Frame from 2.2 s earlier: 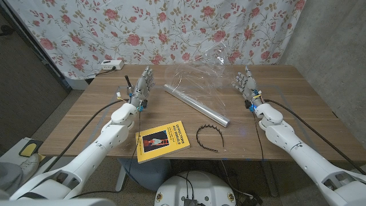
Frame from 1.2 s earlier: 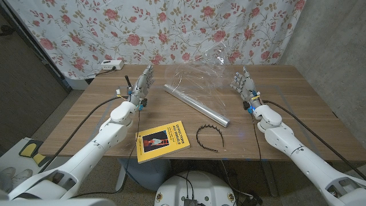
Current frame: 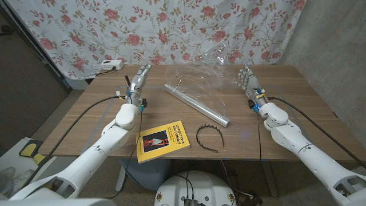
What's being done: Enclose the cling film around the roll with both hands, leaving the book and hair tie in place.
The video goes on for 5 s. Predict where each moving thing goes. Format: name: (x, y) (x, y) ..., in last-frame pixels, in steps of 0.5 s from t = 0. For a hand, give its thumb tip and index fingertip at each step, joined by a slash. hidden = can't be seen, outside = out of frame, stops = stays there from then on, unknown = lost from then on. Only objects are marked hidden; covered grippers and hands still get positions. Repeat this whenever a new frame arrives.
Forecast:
left robot hand: (150, 65)/(147, 64) (153, 64)/(147, 62) (153, 65)/(144, 61) (151, 65)/(142, 59) (148, 63)/(138, 55) (147, 61)/(136, 52) (144, 60)/(134, 49) (142, 61)/(133, 50) (140, 63)/(133, 53) (139, 65)/(132, 55) (138, 67)/(132, 56)
right robot hand: (246, 65)/(241, 70) (248, 66)/(242, 70) (243, 66)/(240, 71) (241, 66)/(239, 72) (239, 67)/(238, 72) stops

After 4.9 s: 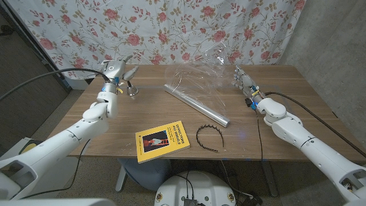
left robot hand: (138, 67)/(132, 56) (137, 68)/(132, 58) (136, 70)/(131, 60) (135, 72)/(130, 62) (135, 74)/(130, 64) (135, 77)/(130, 67) (136, 80)/(132, 73) (134, 82)/(133, 77) (131, 84)/(133, 79) (132, 87)/(134, 82) (133, 86)/(135, 82)

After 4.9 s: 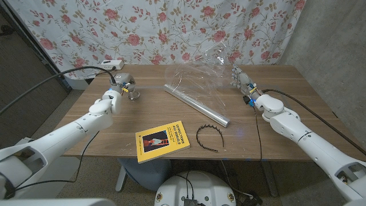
metal bell with black handle: (132, 91) (135, 86) (140, 81) (143, 76) (145, 73) (145, 70) (145, 68) (146, 66) (147, 65) (149, 65) (151, 66)
left robot hand: (133, 87)/(134, 83) (134, 82)/(136, 77) (137, 76)/(137, 71) (139, 71)/(139, 67) (139, 67)/(138, 65) (139, 66)/(136, 64) (138, 65)/(135, 63) (138, 65)/(135, 63) (139, 64)/(136, 62) (141, 64)/(138, 62) (143, 65)/(140, 63)

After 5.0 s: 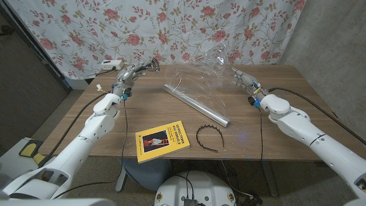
right robot hand: (232, 68)/(234, 75) (235, 68)/(238, 75) (235, 69)/(238, 76) (233, 71)/(236, 77) (230, 73)/(233, 79) (229, 74)/(232, 80) (228, 76)/(232, 81) (227, 77)/(231, 82) (226, 79)/(230, 83) (226, 82)/(230, 85) (224, 85)/(228, 87)

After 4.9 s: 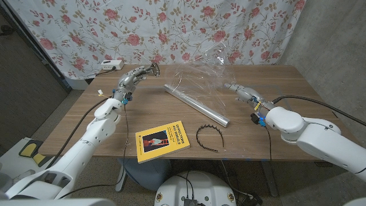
right robot hand: (225, 85)/(228, 87) (221, 86)/(225, 88) (220, 86)/(222, 88) (220, 87)/(219, 89) (220, 88)/(219, 90) (219, 89)/(219, 91) (219, 90)/(218, 94) (218, 92)/(217, 96) (216, 92)/(215, 98) (212, 94)/(212, 98) (209, 97)/(209, 98)

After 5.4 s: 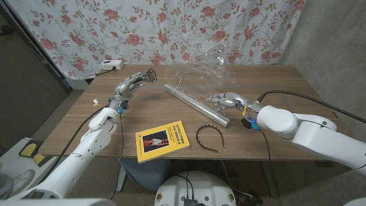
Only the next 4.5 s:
right robot hand: (207, 100)/(207, 98) (205, 101)/(209, 98) (203, 102)/(210, 97) (203, 104)/(211, 98) (203, 105)/(213, 99) (205, 105)/(215, 98) (205, 106)/(215, 99) (204, 107)/(214, 100) stops

